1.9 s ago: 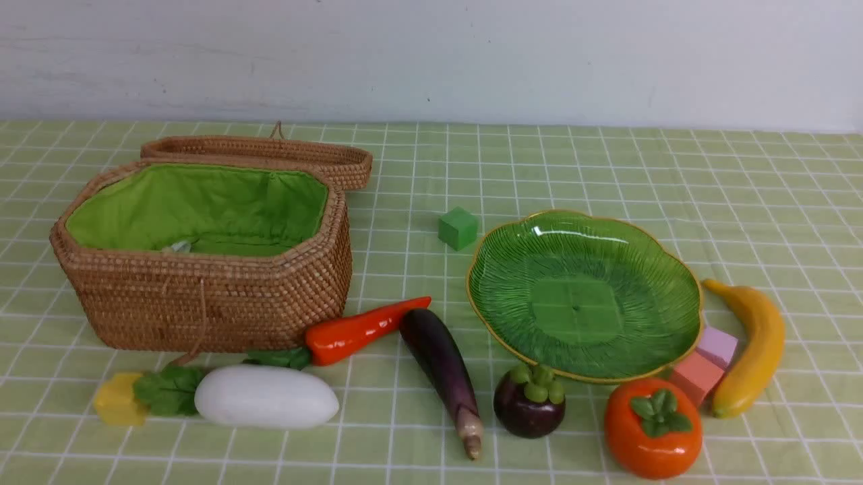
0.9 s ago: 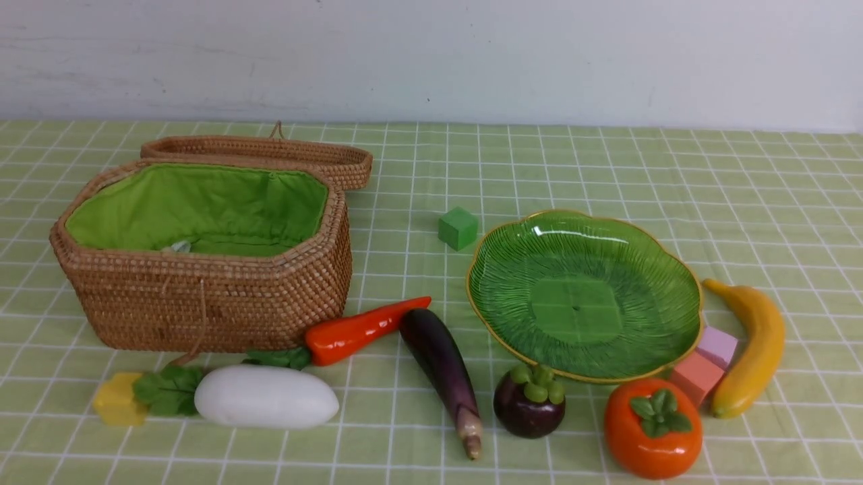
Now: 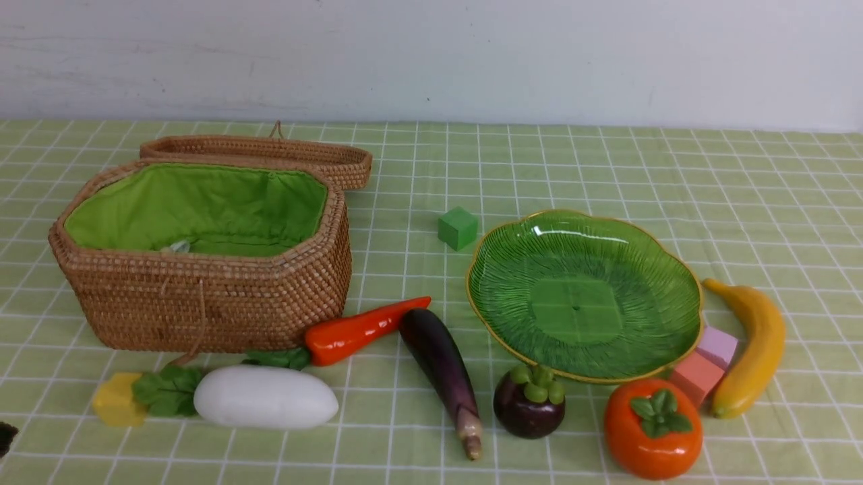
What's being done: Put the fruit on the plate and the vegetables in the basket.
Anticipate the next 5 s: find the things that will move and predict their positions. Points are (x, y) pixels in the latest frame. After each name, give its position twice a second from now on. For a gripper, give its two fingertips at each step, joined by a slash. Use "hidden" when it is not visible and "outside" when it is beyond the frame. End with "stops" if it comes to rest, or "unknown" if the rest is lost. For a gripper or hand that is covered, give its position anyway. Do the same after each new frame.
white radish with green leaves: (244, 396) (244, 396) (244, 396) (244, 396) (244, 396) (244, 397) (240, 408) (230, 443) (223, 375) (154, 163) (177, 190)
robot's left gripper: outside (103, 416)/(103, 416) (220, 443)/(220, 443) (248, 438)/(248, 438) (275, 394)/(290, 451) (273, 367)/(282, 432) (280, 390)/(286, 450) (268, 417)/(276, 474) (263, 346)/(280, 413) (185, 118)/(212, 180) (205, 139)/(230, 194)

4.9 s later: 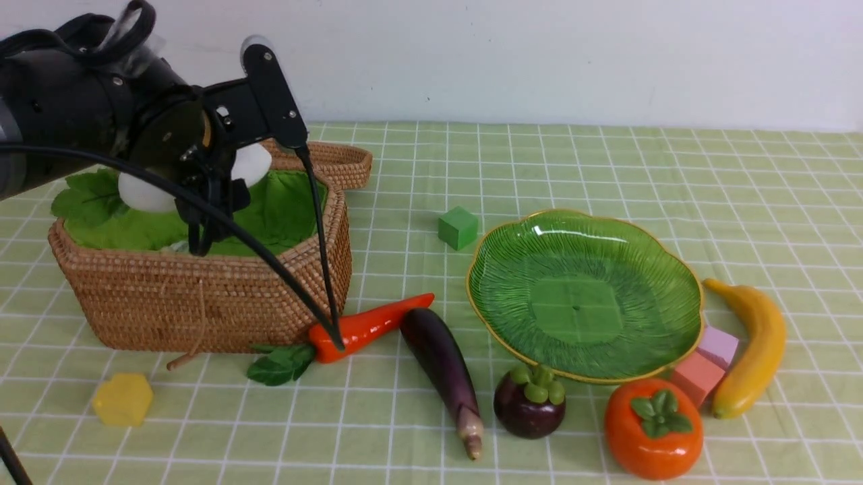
white radish with green leaves: (173, 183) (194, 219) (216, 255) hidden hidden hidden hidden hidden hidden (216, 255) (216, 255)
purple eggplant: (444, 373) (444, 373) (444, 373) (444, 373) (444, 373) (431, 354) (418, 336) (390, 308) (305, 245) (221, 181) hidden
robot's left gripper: (202, 142)/(227, 196) (200, 130)/(236, 192) (266, 193)/(286, 208) (420, 399)/(442, 410) (432, 376)/(496, 384) (421, 390)/(478, 400) (412, 407)/(445, 415) (383, 318)/(422, 328) (189, 141)/(226, 158) (176, 180)/(203, 204) (162, 169)/(213, 214)

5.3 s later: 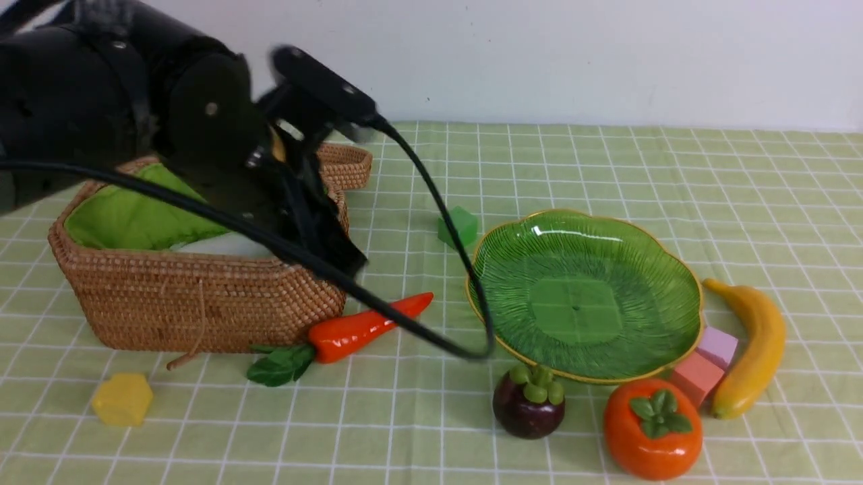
orange-red carrot with green leaves: (348, 334) (348, 334) (346, 336) (345, 337) (347, 346) (348, 352) (318, 237) (269, 242) (220, 247) stops
robot's left gripper: (292, 224)/(310, 236) (397, 325)/(415, 346) (379, 312)/(405, 357) (374, 303)/(400, 345) (370, 321)/(391, 355) (403, 349)/(419, 376) (313, 172)/(335, 202) (208, 140)/(231, 166) (185, 117)/(243, 152) (184, 147)/(184, 147) (160, 394)/(160, 394)
robot's right gripper: outside outside outside outside outside outside outside outside outside (771, 333)/(772, 332) (604, 387)/(605, 387)

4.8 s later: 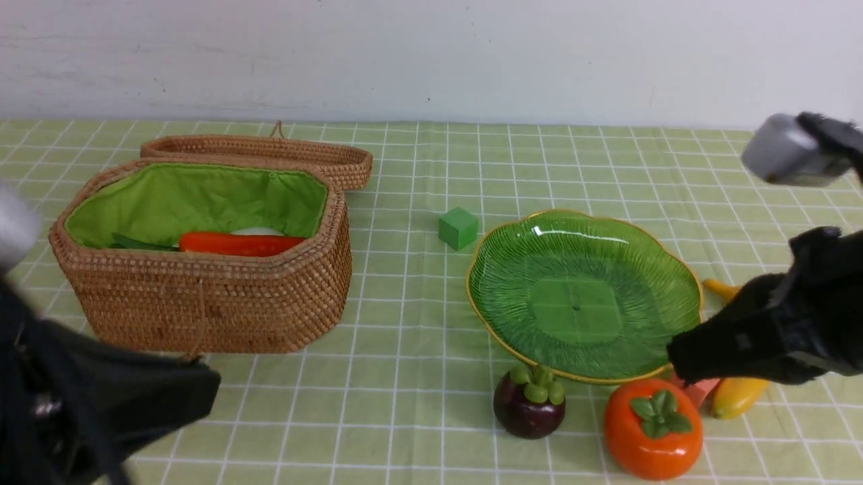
dark purple mangosteen: (530, 401) (530, 401) (530, 403) (522, 408) (491, 401) (493, 411) (497, 407) (500, 399) (529, 358) (559, 318) (579, 297)
robot's left gripper: (207, 379)/(207, 379) (139, 397)/(139, 397) (146, 405)/(146, 405) (148, 415)/(148, 415) (148, 416)/(148, 417) (148, 416)/(149, 417) (147, 415)/(149, 418) (147, 418)/(150, 422) (166, 385)/(170, 391) (174, 358)/(178, 364) (175, 363)/(180, 371)
robot's right gripper: (678, 359)/(679, 358) (562, 374)/(571, 371) (492, 406)/(555, 385) (491, 418)/(548, 401) (476, 415)/(541, 399) (463, 407)/(527, 389) (461, 420)/(521, 402) (458, 423)/(517, 406) (468, 333)/(530, 319) (547, 287)/(602, 284) (579, 258)/(640, 256)

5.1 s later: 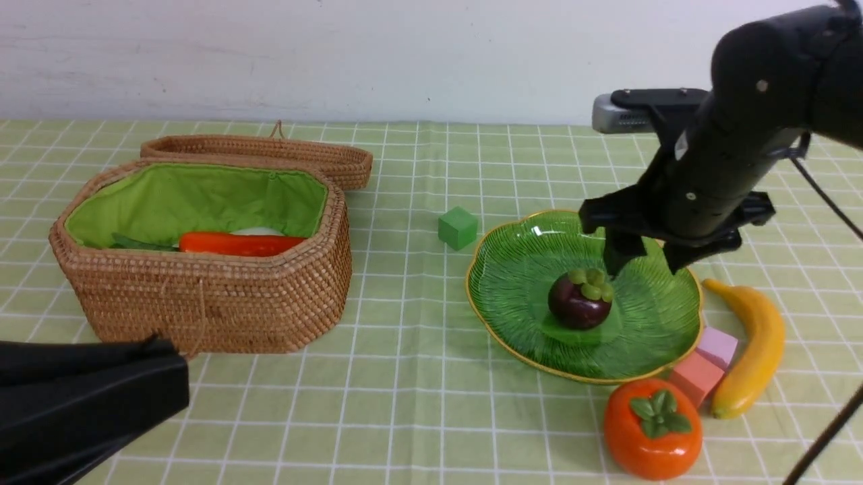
orange persimmon: (653, 428) (653, 428) (653, 428) (653, 428) (641, 429) (625, 428) (620, 427) (646, 426) (645, 279) (653, 302) (655, 300)
robot's left gripper: (176, 365)/(181, 373) (181, 389)/(185, 397) (183, 404)/(188, 413) (184, 408)/(189, 418) (185, 420)/(191, 432) (187, 439)/(193, 452) (189, 439)/(195, 454) (189, 440)/(195, 454) (193, 418)/(200, 433) stops
robot's right gripper: (607, 264)/(662, 260) (716, 414)/(750, 416) (636, 428)/(713, 446) (670, 427)/(737, 442) (633, 427)/(691, 445) (621, 425)/(678, 445) (596, 430)/(648, 447) (622, 424)/(677, 436) (623, 276)/(671, 289) (626, 285)/(687, 295) (737, 267)/(790, 274)

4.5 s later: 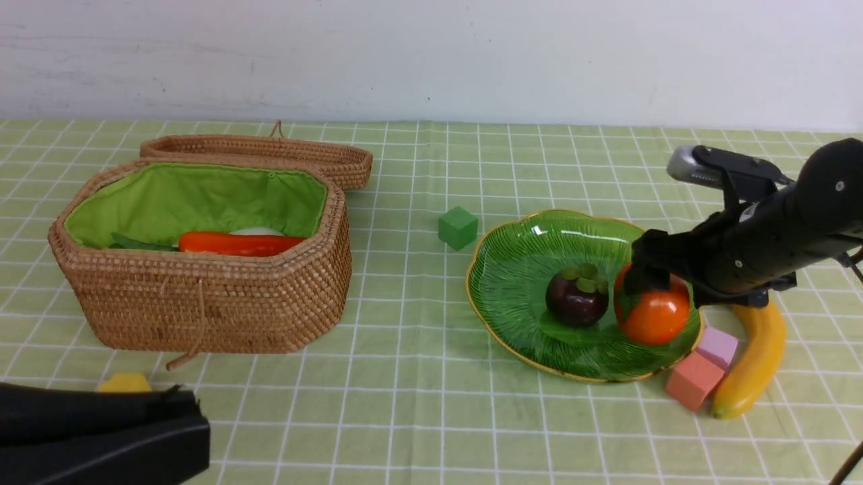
yellow banana: (757, 345) (757, 345) (757, 345) (760, 348) (768, 354) (713, 308) (643, 250) (572, 193) (534, 257) (536, 297) (547, 306)
robot's left gripper: (194, 417)/(202, 434) (198, 420)/(205, 437) (198, 410)/(206, 428) (203, 439)/(210, 458) outside (200, 451)/(207, 471) (175, 356)/(184, 373) (151, 321)/(163, 336) (157, 349)/(168, 365) (155, 344)/(167, 360) (6, 478)/(6, 478)
robot's right gripper: (626, 285)/(687, 295) (737, 267)/(790, 274) (747, 335)/(805, 355) (736, 353)/(788, 371) (748, 357)/(783, 367) (780, 279)/(818, 290) (651, 171)/(687, 175) (553, 192)/(585, 193) (530, 240)/(565, 242) (558, 245)/(605, 242) (799, 253)/(799, 253)

